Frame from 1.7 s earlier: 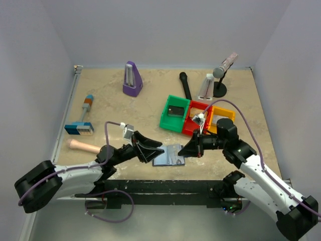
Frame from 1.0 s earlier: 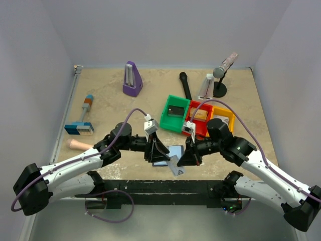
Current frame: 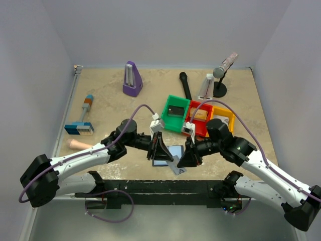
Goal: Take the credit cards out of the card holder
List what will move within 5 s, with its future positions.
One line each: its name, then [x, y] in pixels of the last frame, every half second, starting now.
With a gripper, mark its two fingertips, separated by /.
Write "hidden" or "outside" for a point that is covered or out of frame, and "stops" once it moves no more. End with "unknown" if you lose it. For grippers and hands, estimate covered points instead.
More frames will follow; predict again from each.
silver VIP credit card: [176, 165] [173, 150] [169, 135] [167, 125] [169, 126] [183, 124] [213, 118] [221, 120] stops
robot's left gripper: [173, 160]/[173, 160] [161, 137]/[161, 137] [156, 123]/[156, 123] [160, 124]/[160, 124] [161, 126]/[161, 126] [155, 125]/[156, 125] [146, 129]/[149, 127] [148, 132]/[151, 131] [151, 140]/[155, 139] stops
robot's right gripper: [178, 166]/[178, 164] [181, 154]/[186, 146] [177, 138]/[182, 136] [175, 135]/[177, 134] [175, 132]/[175, 132] [185, 130]/[185, 130] [217, 123]/[217, 123] [223, 122]/[223, 122] [219, 120]/[219, 120] [222, 120]/[222, 120] [222, 120]/[224, 121]

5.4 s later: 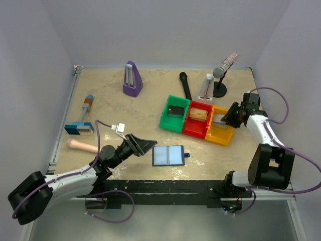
robot's left gripper: [153, 142]/[156, 141] [153, 143]/[157, 142] [154, 143]/[158, 143] [155, 145]/[159, 144] [156, 147]/[159, 145] [157, 147]/[160, 146] [158, 147]/[161, 146] [158, 148]/[161, 146] [159, 148]/[162, 146] stops
robot's right gripper: [222, 120]/[226, 122] [223, 119]/[227, 123] [223, 120]/[227, 122] [222, 130]/[222, 130] [223, 128]/[223, 128] [222, 122]/[222, 122] [220, 127]/[220, 127] [219, 130]/[219, 130] [219, 126]/[219, 126] [222, 130]/[222, 130] [221, 133]/[221, 133]

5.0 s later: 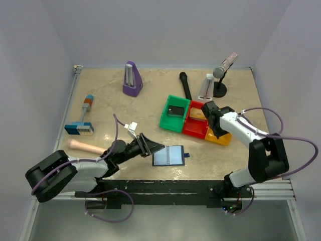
silver VIP credit card: hidden hidden [221, 121] [221, 121] [221, 121] [221, 121] [218, 122] [210, 123] [206, 125] stops
joined green, red and yellow bins: [198, 119] [198, 119] [198, 119] [198, 119] [198, 119] [198, 119] [195, 118] [187, 115] stops
black credit card: [176, 111] [176, 111] [176, 111] [176, 111] [176, 111] [176, 111] [174, 108] [170, 101] stops
gold credit card: [199, 114] [199, 114] [199, 114] hidden hidden hidden [196, 113] [189, 110] stops
robot's left gripper: [162, 147]/[164, 146] [166, 144]/[169, 144] [185, 137]/[185, 137] [212, 131]/[212, 131] [219, 132]/[219, 132] [222, 131]/[222, 131] [220, 127]/[220, 127] [202, 129]/[202, 129] [197, 129]/[197, 129] [201, 128]/[201, 128] [205, 126]/[205, 126]
robot's right gripper: [221, 133]/[221, 133] [221, 130]/[221, 130] [220, 119]/[233, 132] [217, 136]/[231, 143] [214, 140]/[227, 146] [209, 143]/[222, 147] [206, 144]/[218, 147] stops

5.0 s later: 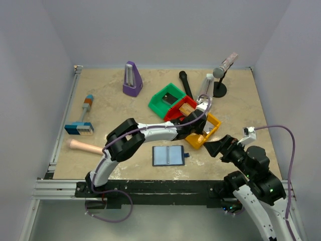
robot's left gripper: [204, 126]/[204, 126] [188, 110]/[192, 111] [144, 133]/[155, 133] [138, 142]/[148, 141] [151, 139]/[158, 139] [182, 112]/[182, 112] [183, 112]/[183, 112] [182, 114]/[182, 114] [184, 113]/[184, 113] [183, 111]/[183, 111] [159, 115]/[160, 115]
robot's right gripper: [204, 143]/[216, 146] [203, 141]/[217, 145] [198, 146]/[214, 145] [194, 142]/[212, 140] [189, 147]/[205, 144] [194, 148]/[209, 146] [193, 150]/[209, 148] [194, 149]/[209, 147] [194, 149]/[209, 147] [195, 148]/[211, 146] [188, 152]/[202, 149]

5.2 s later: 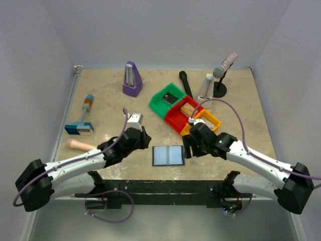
robot's left gripper: [149, 137]/[151, 137] [149, 146]/[151, 146] [150, 146]/[152, 146] [153, 149]/[155, 149] [155, 151]/[160, 151] [152, 153]/[158, 152] [151, 155]/[158, 154] [154, 155]/[160, 155] [154, 155]/[160, 155] [161, 154]/[166, 155] [166, 152]/[171, 153]
robot's right gripper: [186, 154]/[199, 151] [185, 155]/[193, 153] [187, 156]/[189, 156] [184, 153]/[184, 153] [184, 156]/[184, 156] stops

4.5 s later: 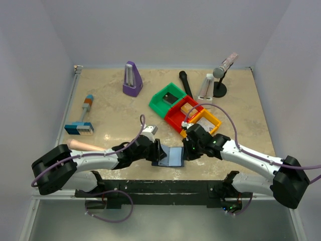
robot's left gripper: [161, 154]/[167, 155] [166, 151]/[172, 153] [173, 153]/[178, 155] [164, 149]/[171, 151] [152, 154]/[162, 155] [154, 155]/[164, 156] [157, 156]/[166, 157] [162, 157]/[170, 159] [165, 156]/[173, 158] [170, 153]/[178, 156] [161, 152]/[169, 154]

